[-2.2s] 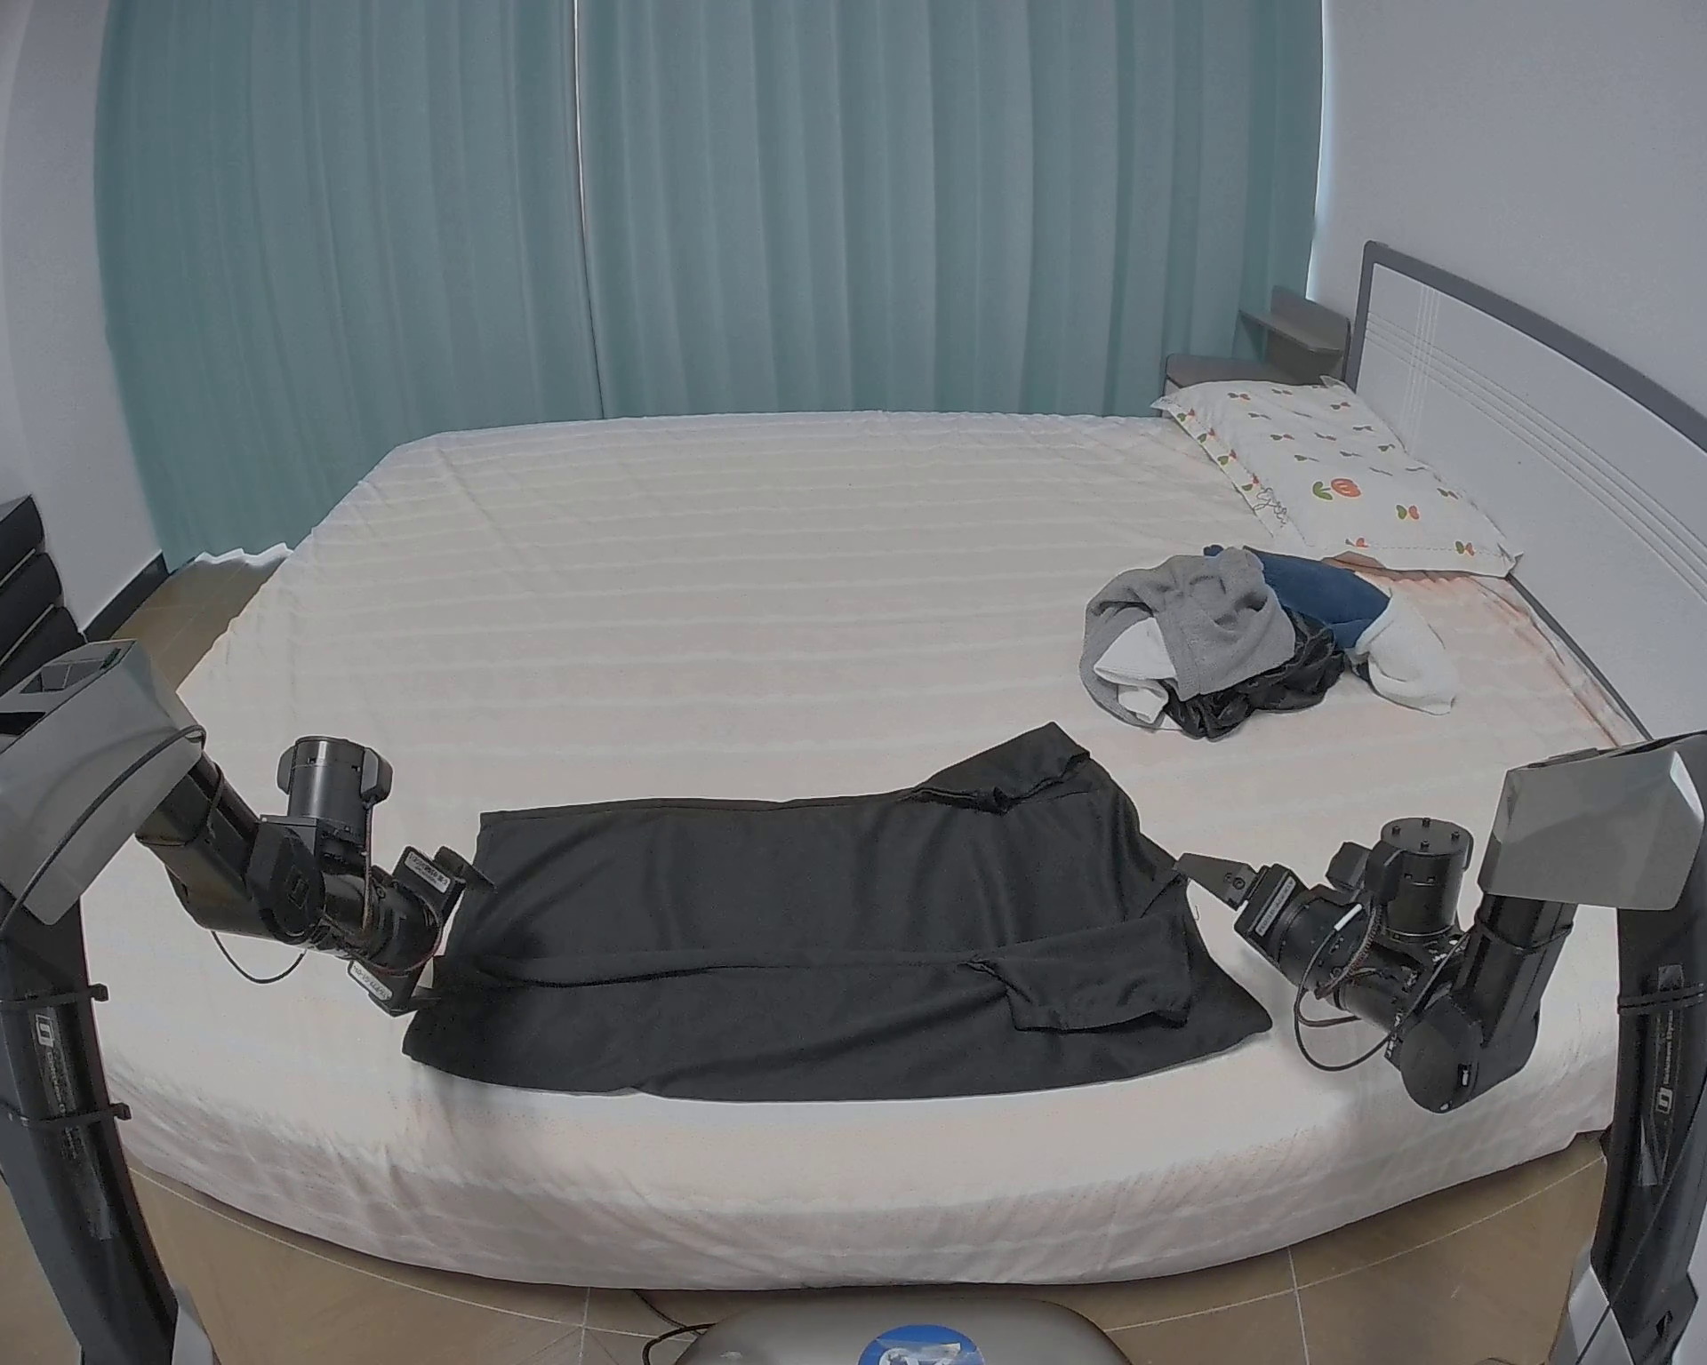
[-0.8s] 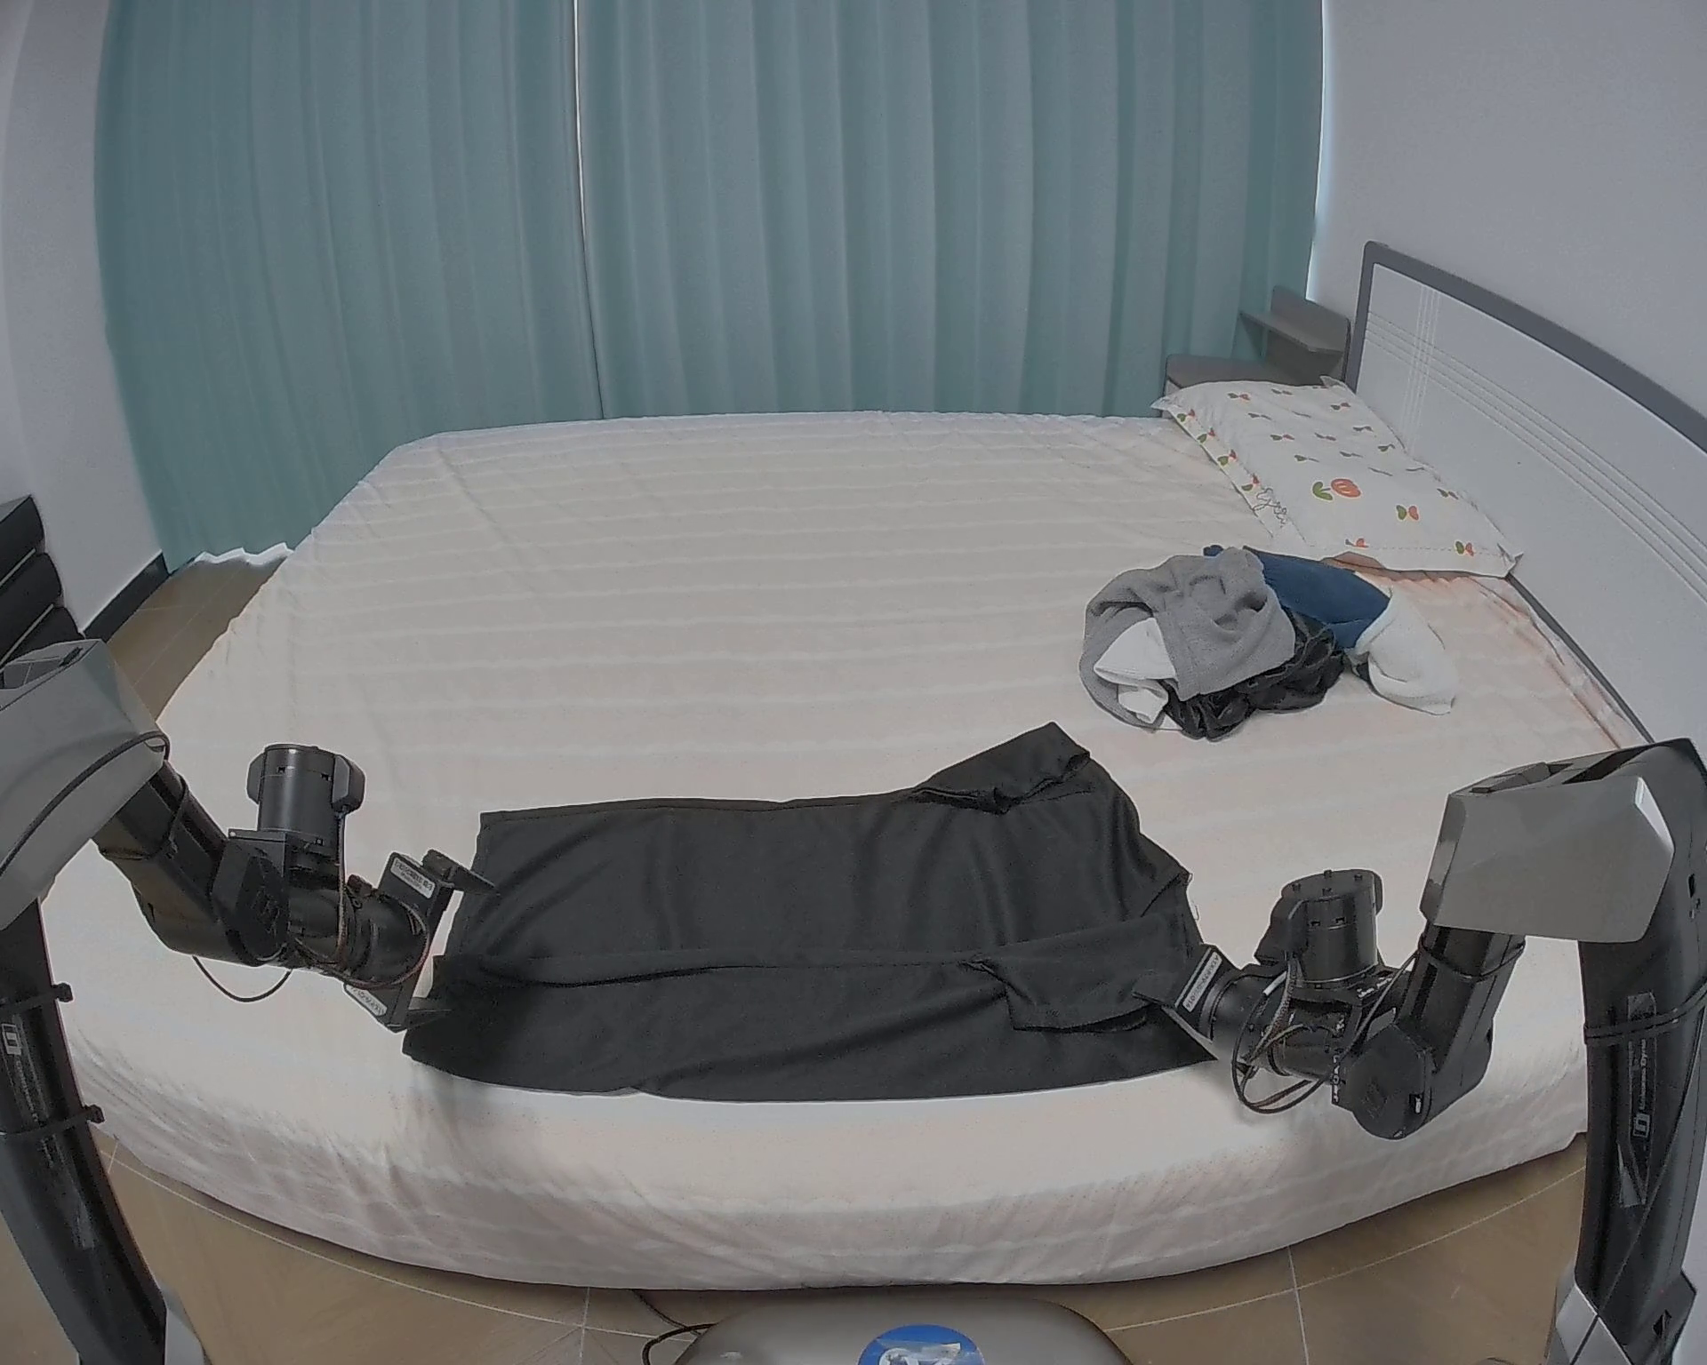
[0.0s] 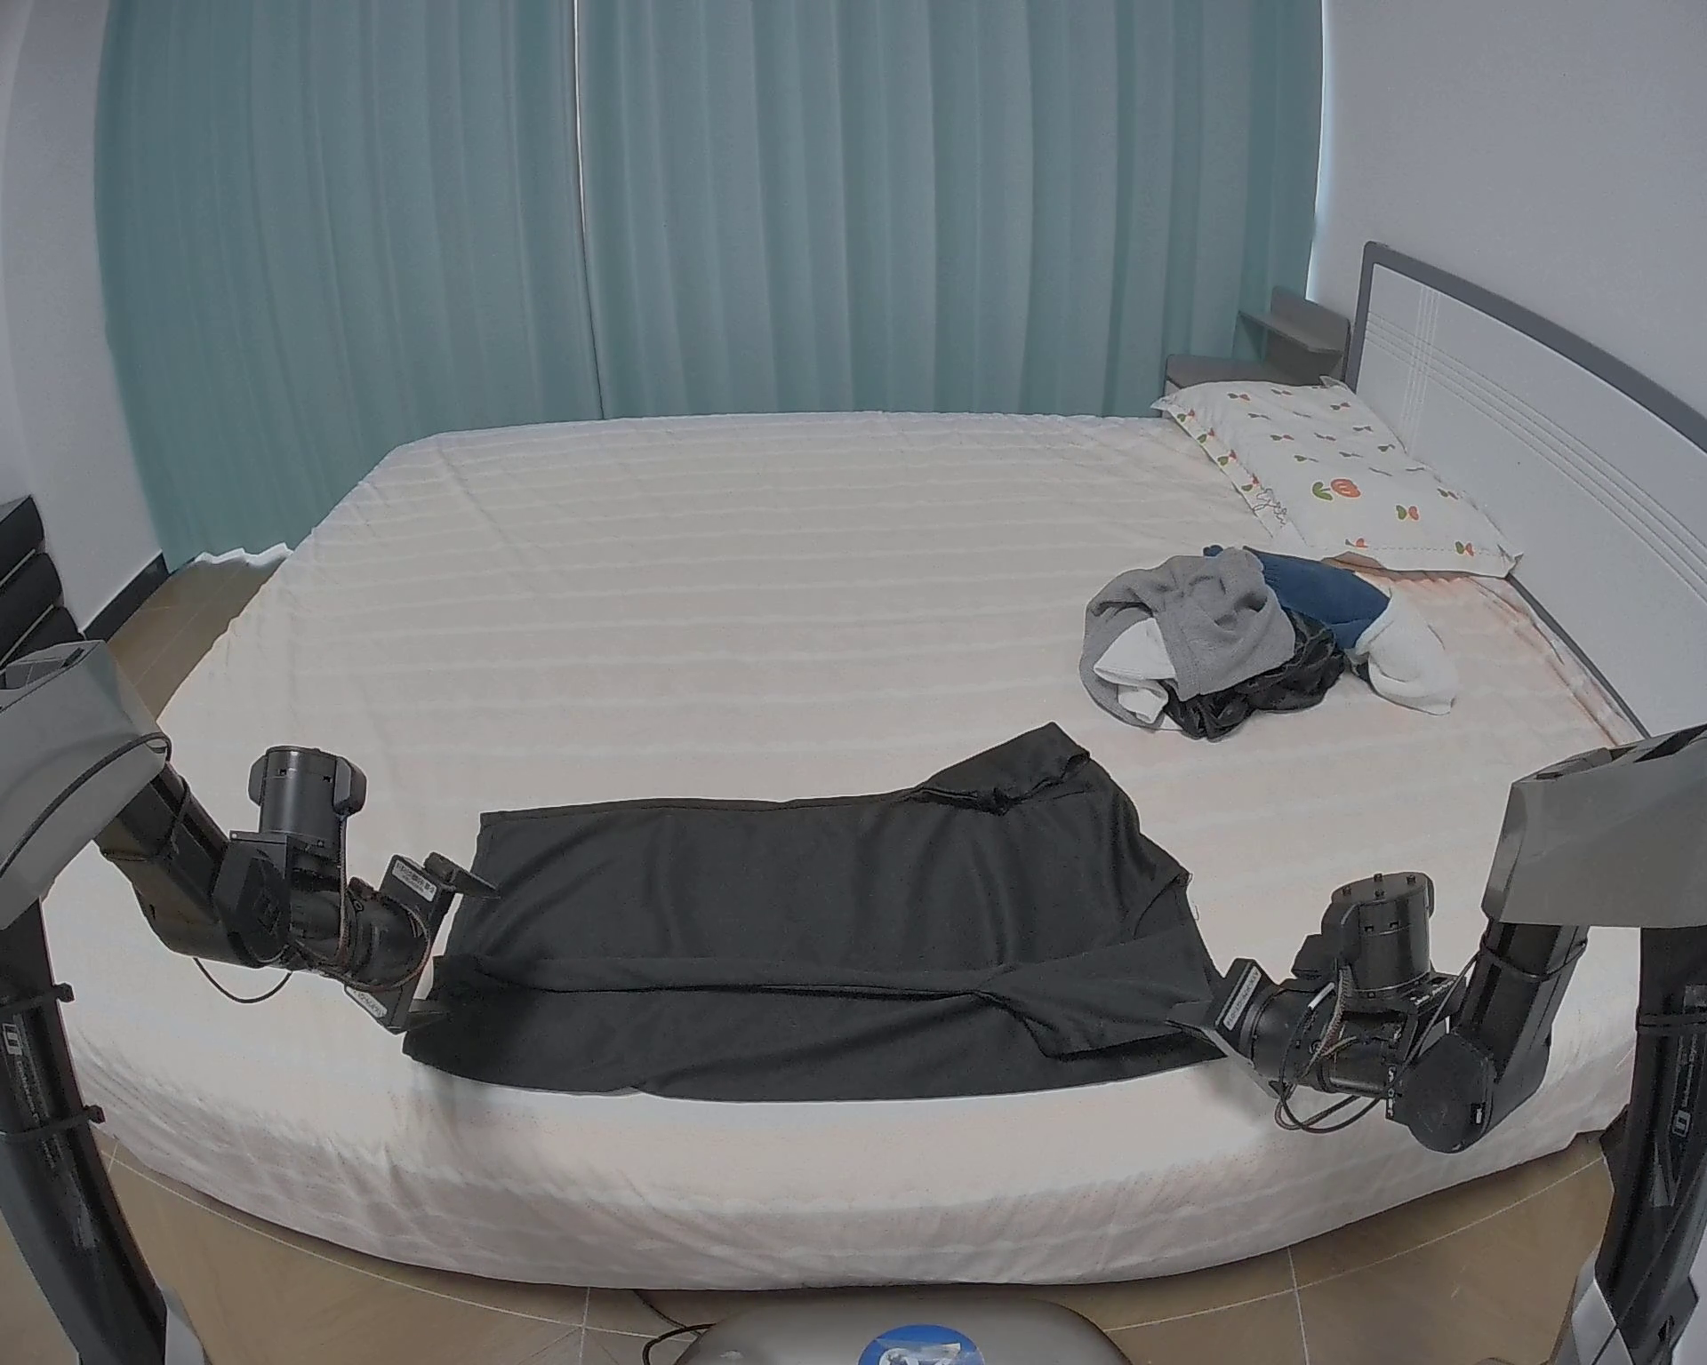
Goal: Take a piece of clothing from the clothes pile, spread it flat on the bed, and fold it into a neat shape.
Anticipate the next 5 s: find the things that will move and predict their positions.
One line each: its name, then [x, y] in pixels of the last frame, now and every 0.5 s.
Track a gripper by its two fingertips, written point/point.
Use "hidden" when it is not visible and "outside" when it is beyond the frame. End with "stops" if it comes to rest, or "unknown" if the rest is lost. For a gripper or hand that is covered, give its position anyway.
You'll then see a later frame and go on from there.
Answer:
black T-shirt: [848, 938] [848, 938] [848, 938] [848, 946] [845, 992] [864, 992] [874, 1001] [878, 1027] stops
robot's left gripper: [446, 1003]/[491, 893] [446, 1006]/[490, 897] [444, 991]/[480, 877] [443, 988]/[479, 872] [445, 987]/[481, 871] [443, 989]/[478, 873] [444, 988]/[479, 873] [443, 947]/[483, 834] [445, 892]/[505, 803] [475, 879]/[542, 811] [486, 894]/[559, 839]
robot's right gripper: [1177, 1002]/[1181, 1006] [1148, 989]/[1215, 1050] [1178, 913]/[1232, 991] [1179, 913]/[1233, 991] [1177, 918]/[1231, 996] [1175, 918]/[1229, 996] [1176, 913]/[1230, 991] [1177, 915]/[1231, 992] [1177, 920]/[1231, 998] [1168, 938]/[1222, 1014] [1162, 950]/[1217, 1024]

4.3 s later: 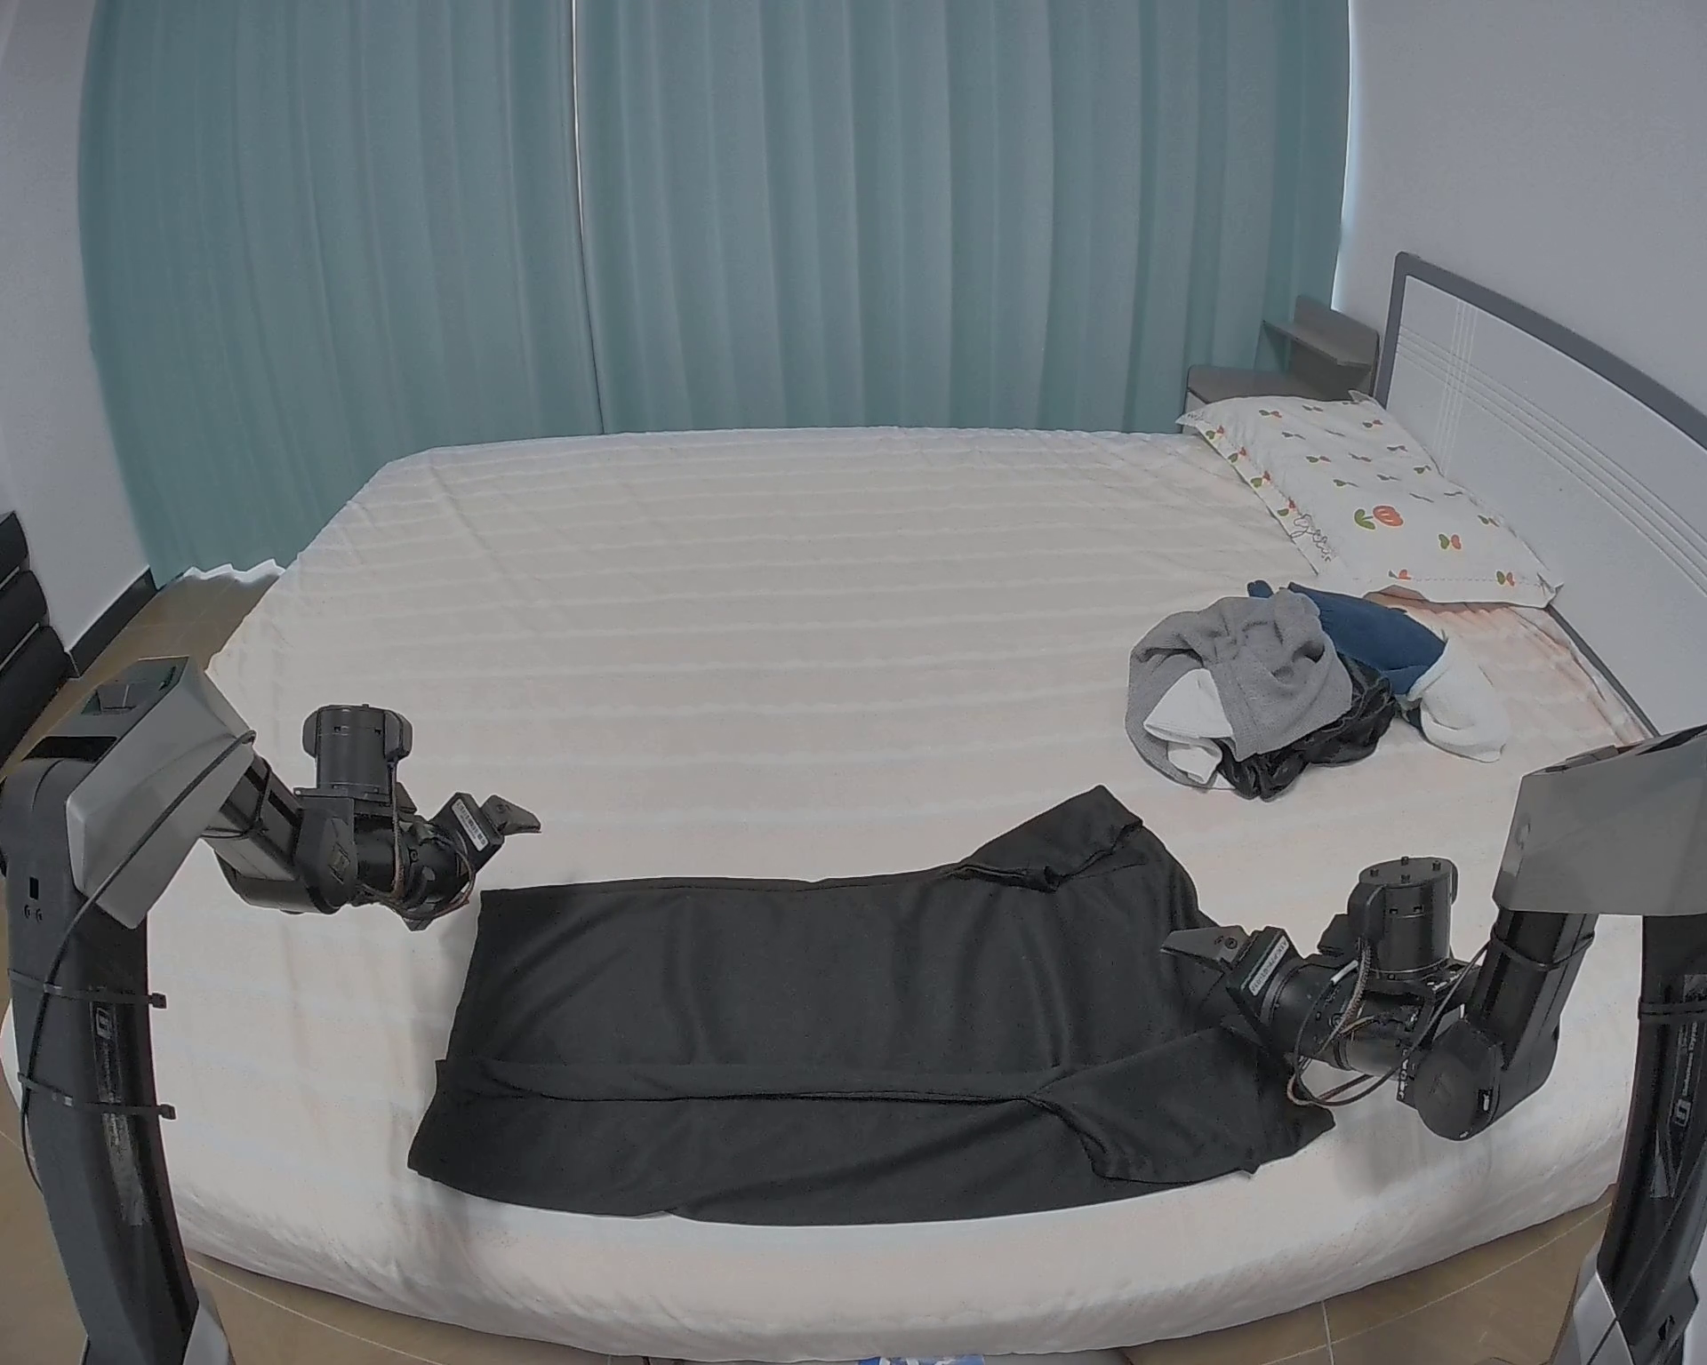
robot's left gripper: [465, 896]/[534, 825] [486, 886]/[557, 828] [478, 904]/[552, 850] [501, 903]/[541, 874] [500, 858]/[504, 854] [500, 871]/[504, 866] stops
robot's right gripper: [1174, 931]/[1229, 1007] [1164, 947]/[1218, 1021] [1160, 953]/[1214, 1028] [1160, 953]/[1214, 1027] [1162, 908]/[1215, 983] [1150, 824]/[1217, 887] [1052, 813]/[1128, 872] [998, 830]/[1079, 885] [977, 761]/[1050, 822] [982, 681]/[1051, 728] [1000, 761]/[1080, 798]

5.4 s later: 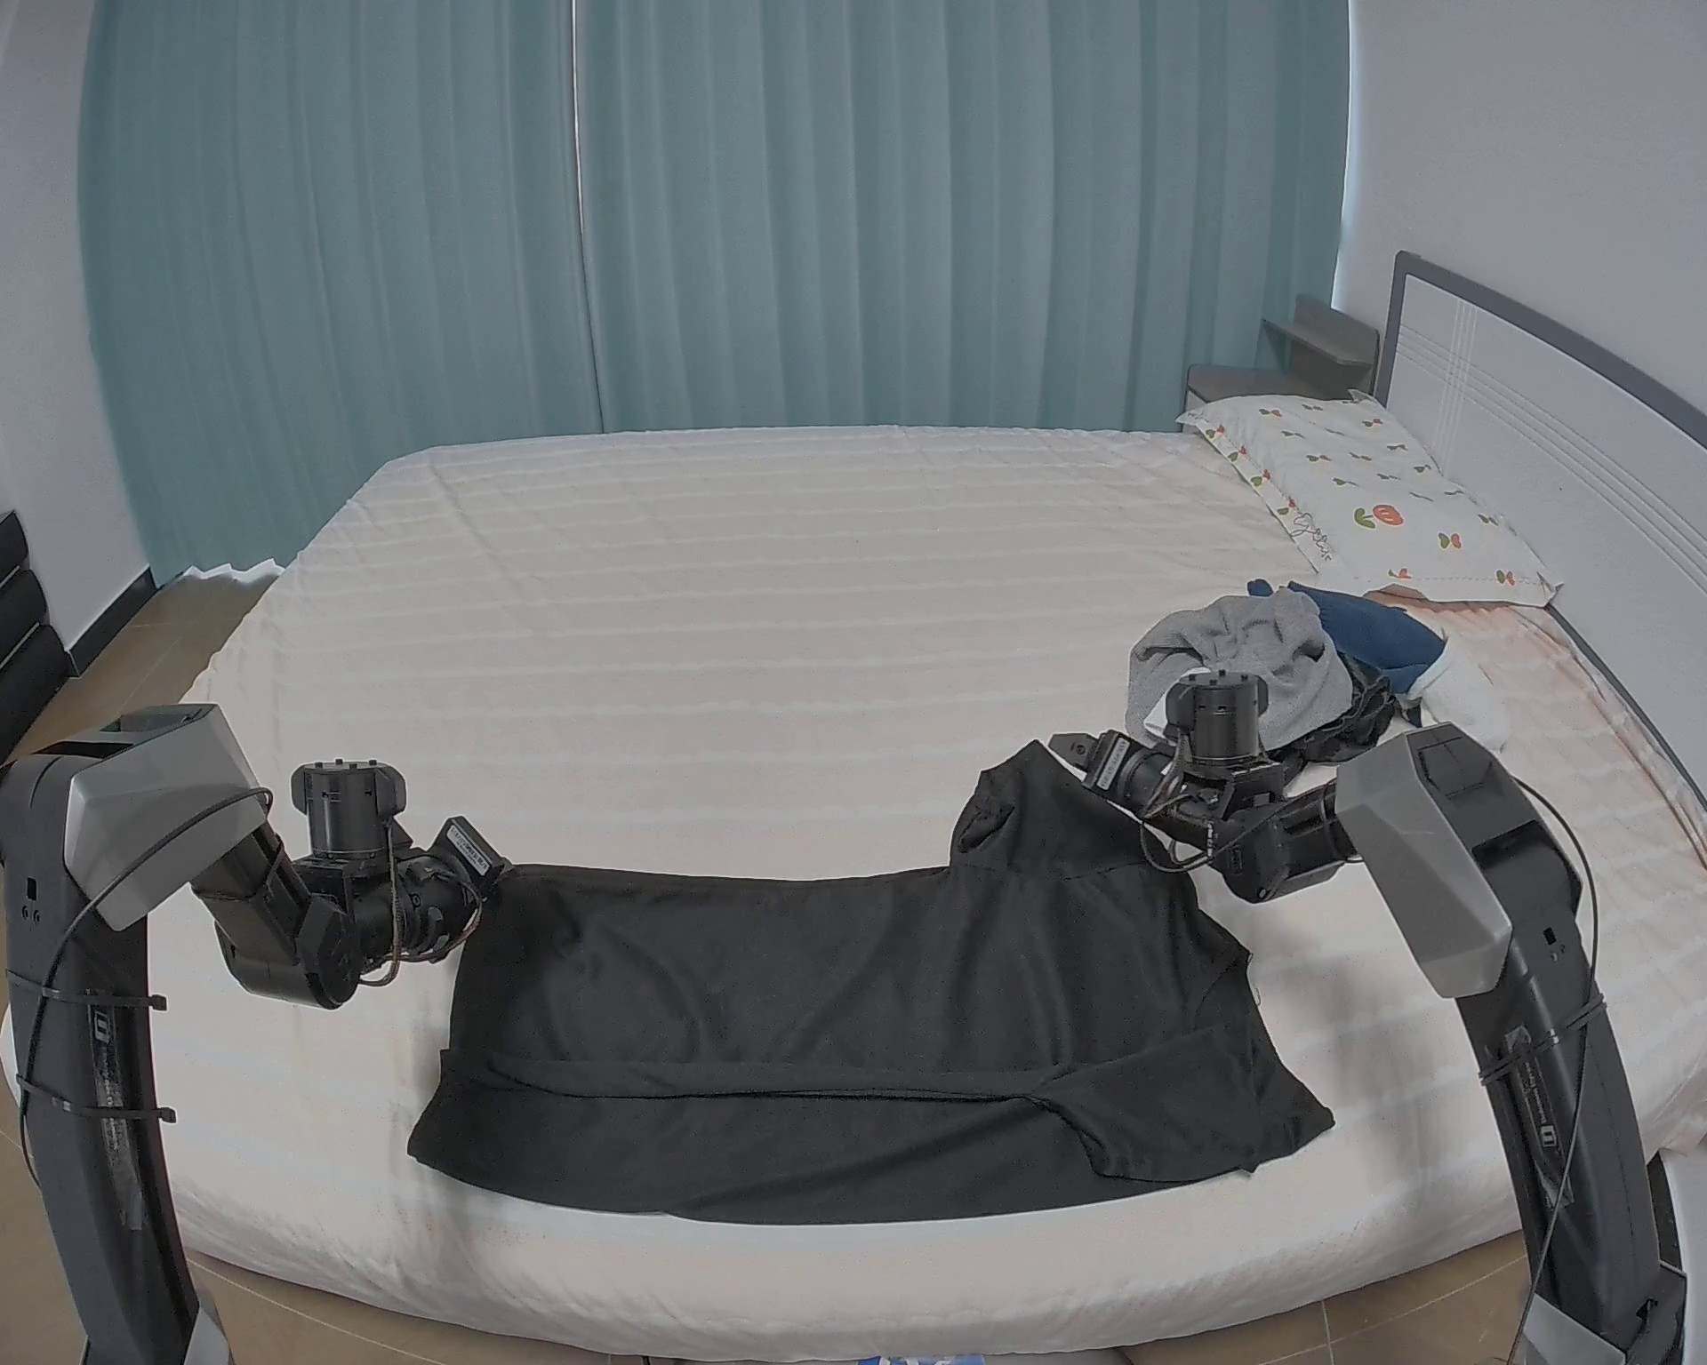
robot's left gripper: [505, 871]/[509, 865] [507, 875]/[510, 869] [507, 875]/[510, 869] [500, 863]/[503, 857] [476, 835]/[480, 829] [462, 819]/[466, 813] [465, 842]/[470, 837] [459, 835]/[463, 830] [452, 832]/[457, 828] [456, 861]/[460, 857] [454, 936]/[460, 934]
robot's right gripper: [1065, 731]/[1142, 774] [1116, 772]/[1187, 817] [1106, 796]/[1160, 828] [1144, 793]/[1148, 795] [1163, 754]/[1167, 756] [1194, 741]/[1198, 744] [1199, 785]/[1202, 787] [1217, 807]/[1220, 809] [1203, 769]/[1207, 772] [1210, 823]/[1213, 826] [1221, 929]/[1224, 931]

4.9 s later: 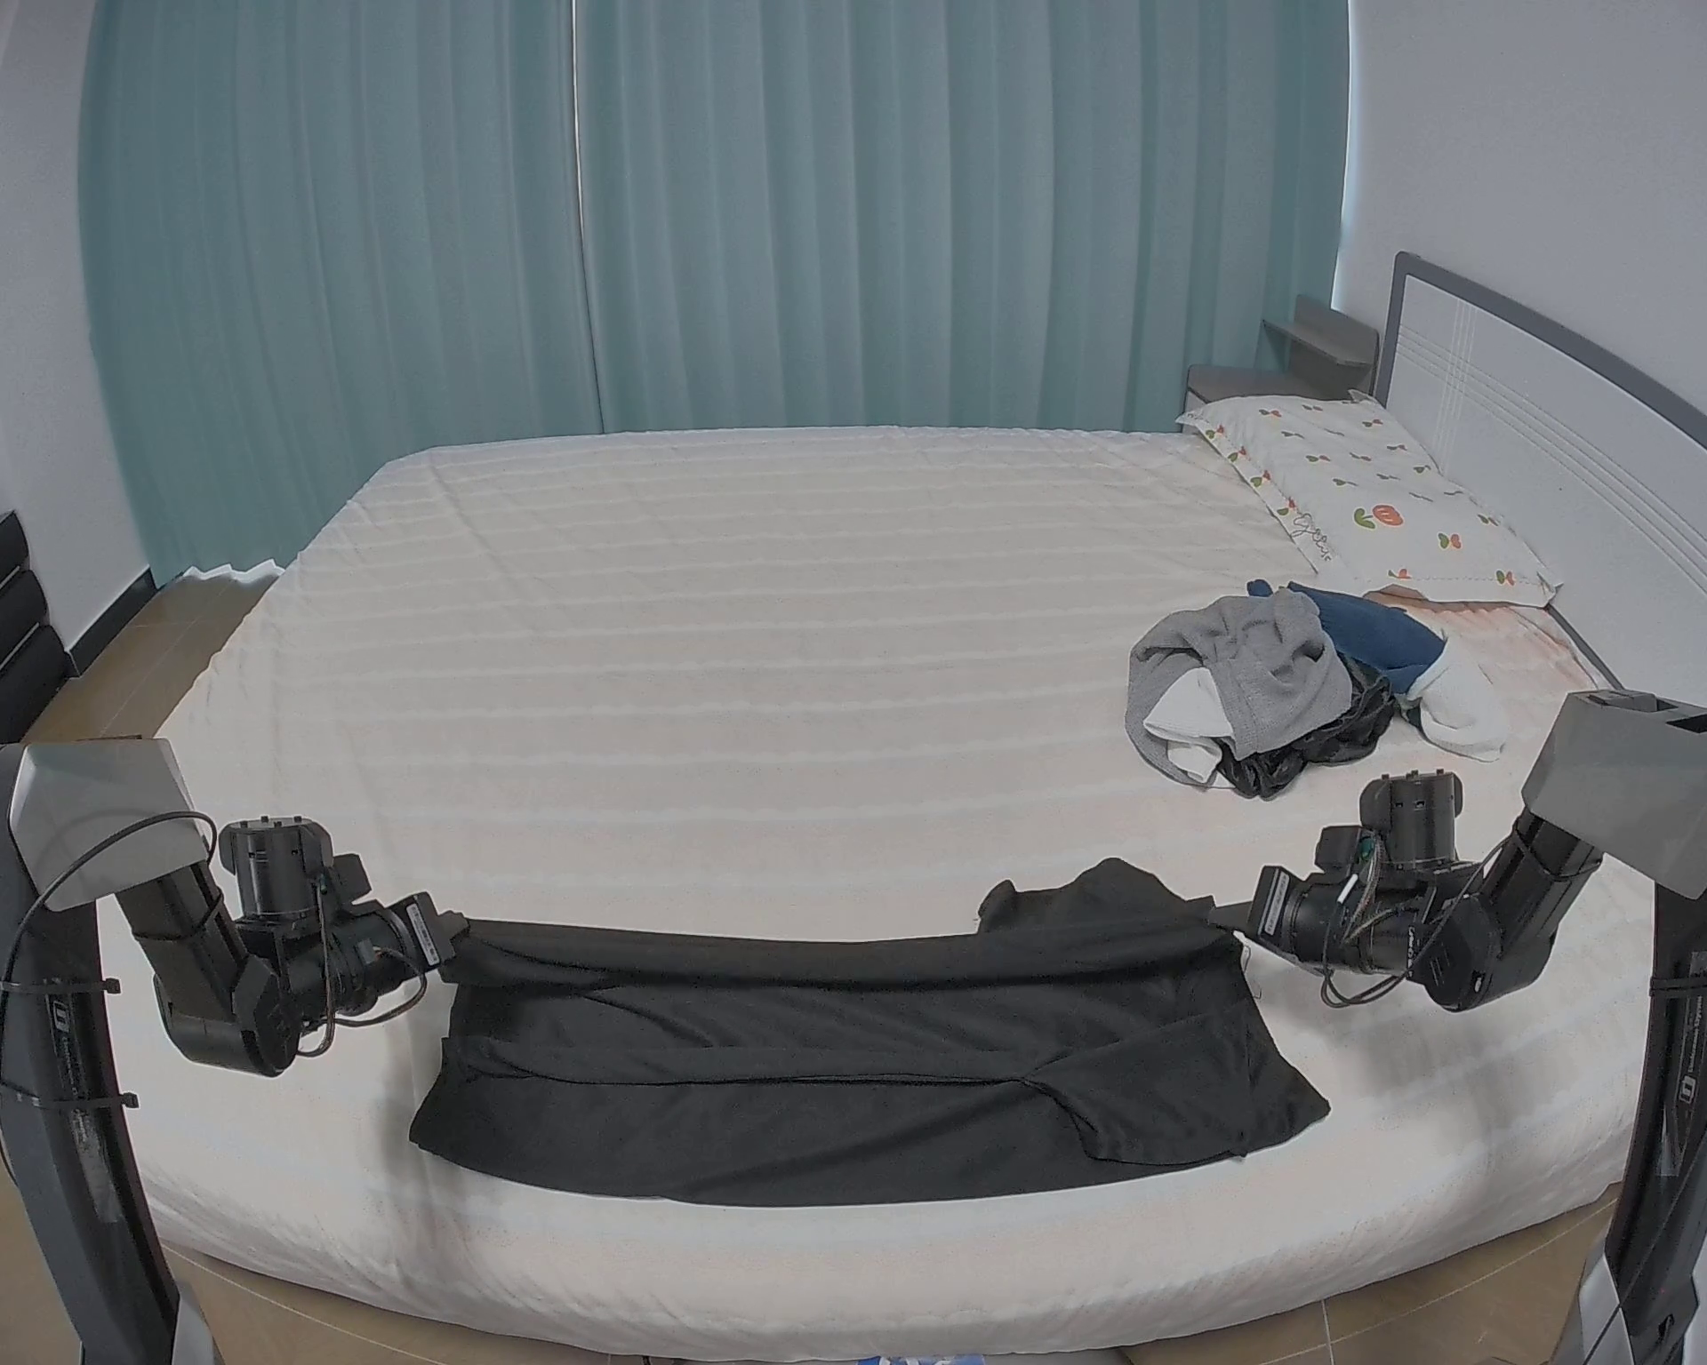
robot's left gripper: [454, 919]/[460, 916] [459, 988]/[465, 987] [439, 1017]/[492, 1009] [416, 988]/[487, 940] [456, 971]/[528, 903] [459, 983]/[538, 923] [475, 955]/[479, 951] [453, 938]/[457, 933] [454, 940]/[457, 935] stops
robot's right gripper: [1219, 903]/[1223, 905] [1218, 987]/[1222, 988] [1192, 981]/[1250, 1007] [1207, 892]/[1264, 958] [1212, 864]/[1260, 940] [1213, 874]/[1260, 950] [1212, 877]/[1259, 953] [1209, 873]/[1257, 949] [1197, 872]/[1243, 941] [1228, 902]/[1231, 907] [1237, 897]/[1242, 905]

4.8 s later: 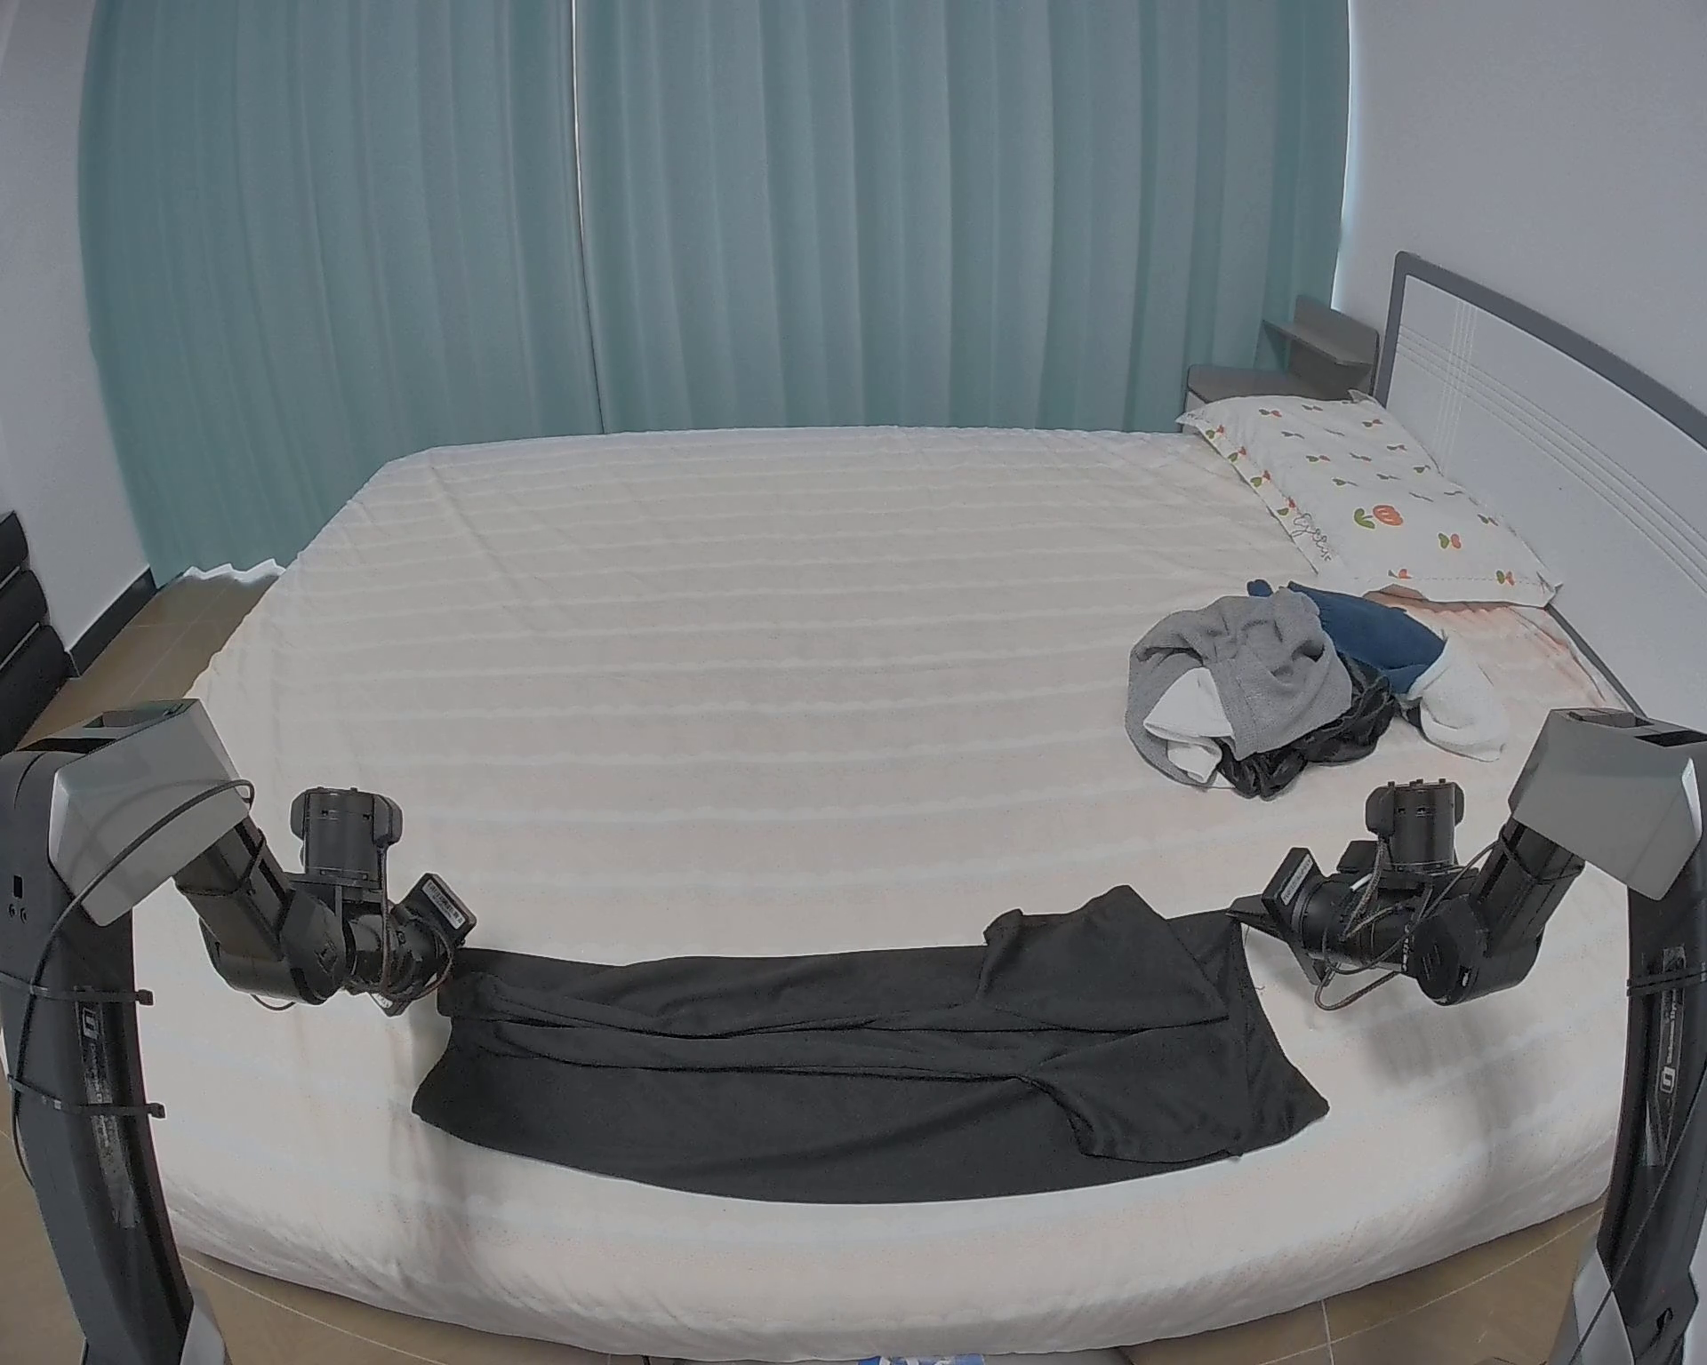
black T-shirt: [886, 1058] [886, 1034] [887, 1010] [888, 986] [884, 966] stops
robot's left gripper: [455, 943]/[459, 939] [426, 972]/[490, 893] [415, 941]/[474, 851] [425, 1017]/[482, 921] [448, 1013]/[511, 925] [470, 993]/[481, 980] [444, 1028]/[449, 1023] [422, 1052]/[459, 1015] [392, 1006]/[456, 918] [464, 977]/[529, 887] [504, 983]/[571, 898]
robot's right gripper: [1238, 896]/[1241, 901] [1221, 868]/[1267, 942] [1240, 886]/[1292, 965] [1240, 898]/[1278, 990] [1232, 922]/[1272, 1012] [1228, 926]/[1269, 1015] [1228, 930]/[1269, 1018] [1228, 934]/[1270, 1023] [1222, 944]/[1267, 1030] stops

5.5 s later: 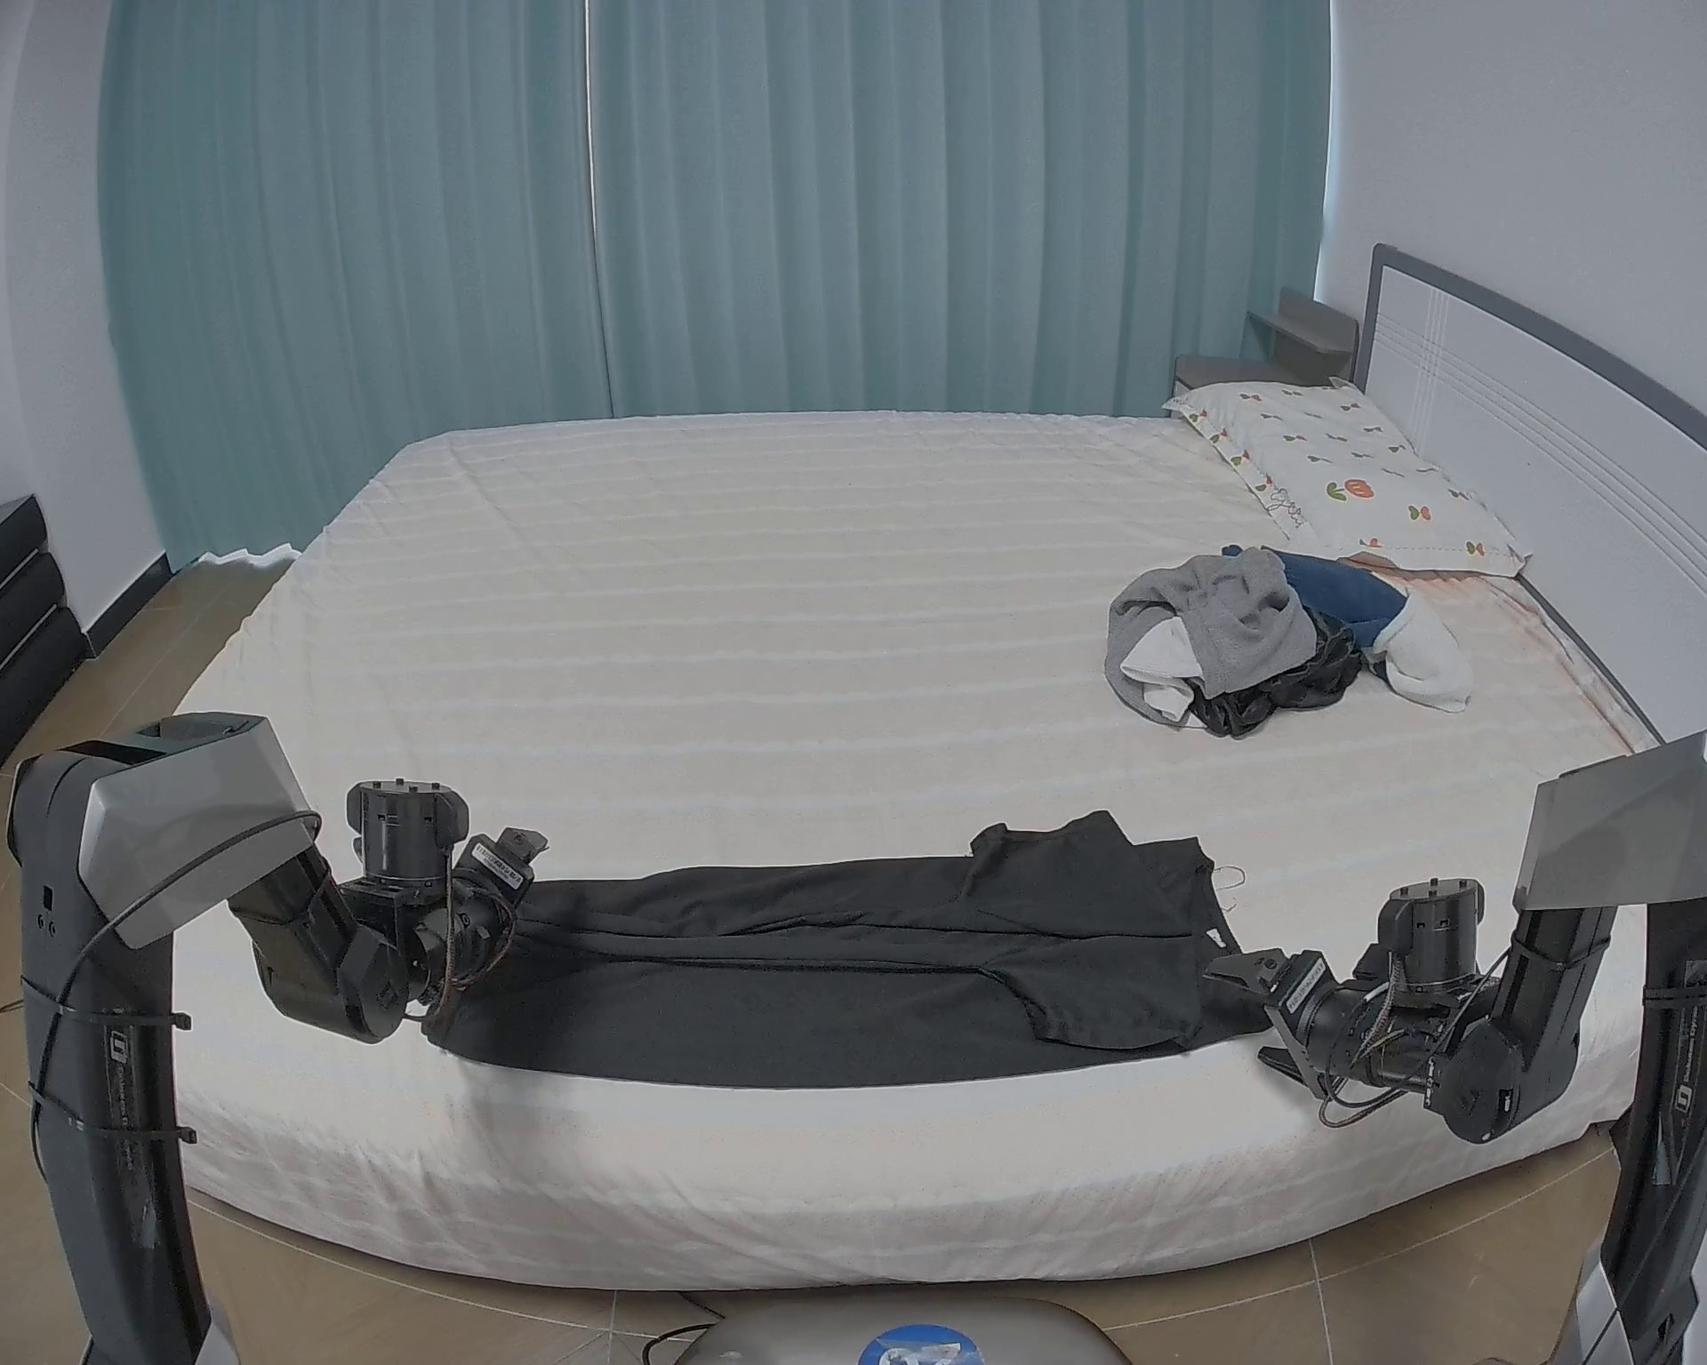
robot's left gripper: [485, 932]/[539, 842] [455, 934]/[504, 841] [417, 910]/[465, 816] [484, 903]/[554, 825] [482, 933]/[560, 869] [493, 915]/[497, 912] [477, 920]/[482, 915] [454, 947]/[514, 863] [448, 927]/[499, 838] stops
robot's right gripper: [1216, 958]/[1265, 1040] [1215, 957]/[1264, 1038] [1215, 957]/[1263, 1038] [1215, 957]/[1264, 1038] [1215, 958]/[1264, 1038] [1215, 958]/[1264, 1039] [1215, 957]/[1264, 1038] [1229, 907]/[1273, 992] [1183, 881]/[1244, 937] [1169, 883]/[1230, 929] [1167, 906]/[1217, 938]

